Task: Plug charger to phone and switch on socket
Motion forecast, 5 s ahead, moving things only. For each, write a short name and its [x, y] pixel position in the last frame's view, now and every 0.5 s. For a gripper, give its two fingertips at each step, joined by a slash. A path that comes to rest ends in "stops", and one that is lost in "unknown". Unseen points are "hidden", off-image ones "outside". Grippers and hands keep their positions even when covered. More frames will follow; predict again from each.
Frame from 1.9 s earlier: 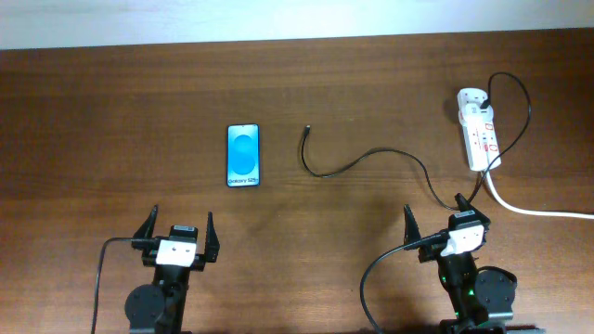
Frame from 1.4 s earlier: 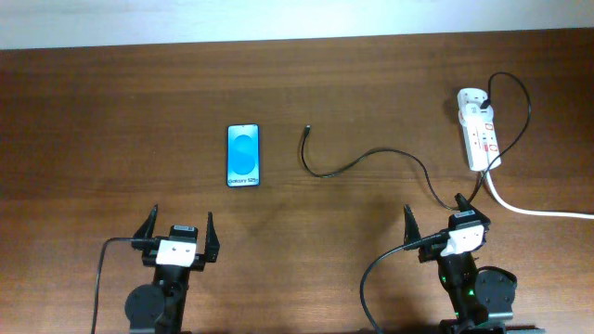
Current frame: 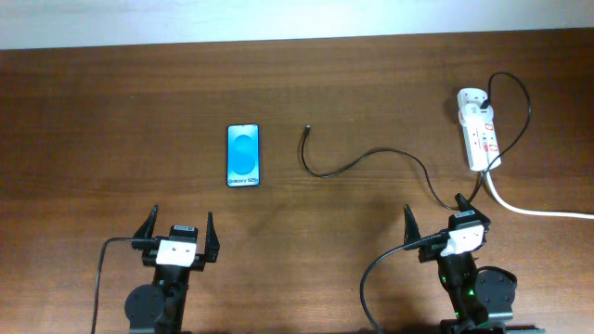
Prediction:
robot's left gripper: [157, 209]/[208, 214] [157, 209]/[208, 214] [157, 209]/[208, 214] [157, 209]/[208, 214] [157, 209]/[208, 214] [157, 209]/[208, 214] [157, 209]/[208, 214] [157, 209]/[208, 214] [157, 209]/[208, 214] [169, 204]/[220, 215] [168, 186]/[219, 197]

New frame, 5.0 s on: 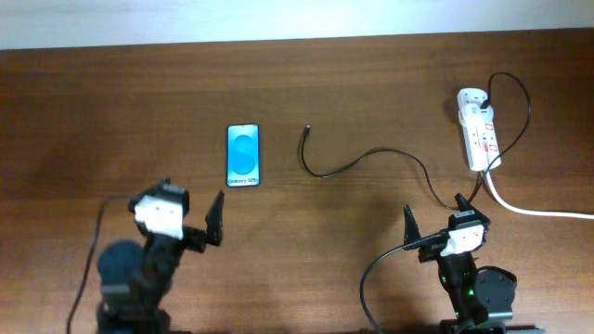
robot's left gripper: [169, 181]/[219, 193] [189, 148]/[233, 155] [213, 142]/[253, 143] [215, 148]/[257, 150] [215, 144]/[257, 147] [214, 120]/[258, 123] [221, 132]/[262, 134] [222, 141]/[262, 144] [223, 149]/[262, 152] [223, 153]/[262, 153] [225, 157]/[259, 157]

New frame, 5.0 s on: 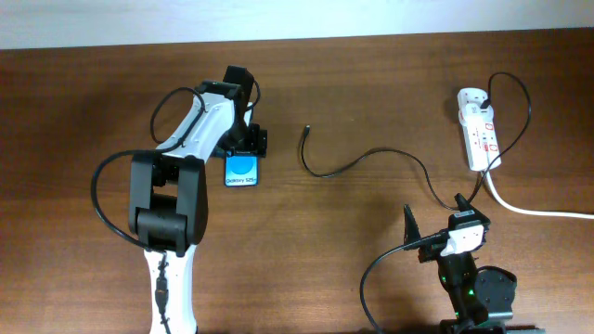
blue Galaxy smartphone: [241, 155] [240, 155] [242, 147] [251, 114] [256, 100] [258, 100] [247, 100] [228, 100] [209, 99] [210, 98] [233, 89]
robot's left gripper: [225, 157]/[259, 157] [226, 157]/[257, 157] [225, 151]/[256, 152] [233, 116]/[265, 114] [243, 105]/[275, 94] [246, 107]/[275, 90] [234, 104]/[259, 83] [198, 103]/[220, 79] [194, 105]/[216, 80] [207, 116]/[221, 83] [233, 106]/[239, 67]
robot's right gripper: [407, 206]/[456, 195] [407, 206]/[456, 195] [407, 206]/[456, 195] [407, 206]/[456, 195] [405, 205]/[452, 194] [409, 197]/[453, 187] [385, 140]/[421, 130] [354, 124]/[376, 124] [324, 111]/[347, 120] [307, 109]/[329, 120] [308, 110]/[329, 122]

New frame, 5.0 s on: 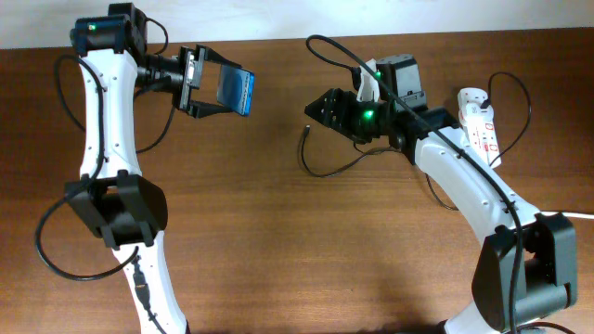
blue Galaxy smartphone: [233, 89] [233, 103] [246, 111] [259, 118] [266, 122] [269, 122] [274, 119] [320, 109] [361, 108] [376, 111] [359, 100]
robot's left gripper: [233, 106]/[239, 67] [234, 122]/[246, 87] [245, 130]/[259, 98] [251, 134]/[265, 101] [267, 137]/[283, 105] [268, 137]/[284, 105] [265, 141]/[287, 100] [274, 111]/[302, 76] [296, 91]/[316, 72] [299, 93]/[318, 74] [309, 86]/[329, 64]
robot's right gripper: [308, 110]/[329, 122] [301, 106]/[321, 117] [286, 109]/[306, 120] [268, 122]/[286, 130] [275, 120]/[284, 125] [279, 122]/[280, 123] [284, 119]/[284, 119] [309, 116]/[309, 116] [390, 105]/[390, 105] [383, 117]/[384, 118] [366, 107]/[366, 107]

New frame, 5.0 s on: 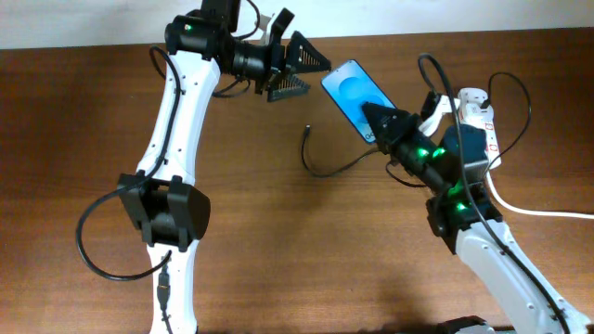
blue Galaxy smartphone: [359, 100] [353, 89] [344, 92] [336, 94] [333, 93] [325, 93] [314, 94] [303, 95] [291, 98] [279, 101] [268, 105]
robot's left gripper: [309, 86]/[329, 64] [318, 90]/[331, 63] [317, 84]/[330, 59] [323, 88]/[338, 66] [324, 87]/[337, 69] [333, 80]/[334, 78] [331, 81]/[332, 79] [296, 79]/[297, 78] [287, 89]/[288, 89] [280, 97]/[281, 96] [268, 96]/[269, 95]
robot's right gripper: [366, 107]/[366, 107] [357, 97]/[357, 98] [344, 101]/[344, 102] [341, 104]/[341, 105] [337, 97]/[336, 97] [335, 95]/[335, 95] [339, 86]/[330, 108] [347, 81]/[341, 115] [338, 106]/[347, 137] [326, 131]/[346, 154] [323, 136]/[345, 155]

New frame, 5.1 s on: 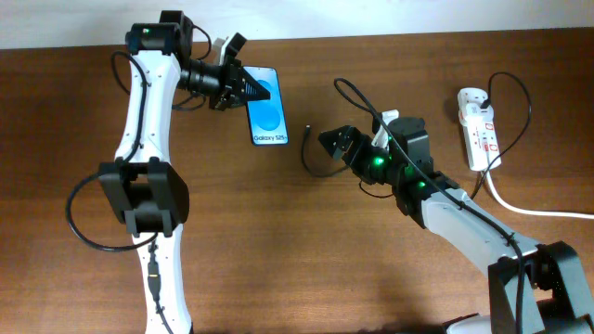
blue Galaxy smartphone: [265, 106] [267, 100] [232, 88] [232, 87] [232, 87] [232, 87] [232, 87] [240, 87] [253, 88] [266, 88] [271, 88]
black charger cable: [420, 161] [420, 161] [420, 161] [420, 161] [420, 161] [419, 161] [418, 158] [416, 157] [413, 158] stops
robot's left gripper: [268, 95]/[269, 95] [269, 87]/[270, 87] [232, 75]/[232, 74] [233, 74]/[233, 74] [233, 74]/[233, 74] [233, 74]/[233, 74] [233, 74]/[233, 74] [252, 78]/[252, 77] [267, 74]/[267, 73] [274, 74]/[274, 74] [275, 74]/[275, 74]
robot's right gripper: [322, 137]/[345, 155] [321, 141]/[348, 155] [323, 104]/[347, 111] [300, 126]/[312, 130] [299, 133]/[309, 136] [293, 136]/[302, 139] [299, 141]/[299, 141] [329, 104]/[329, 104] [325, 143]/[326, 143] [287, 153]/[287, 153] [286, 152]/[286, 152]

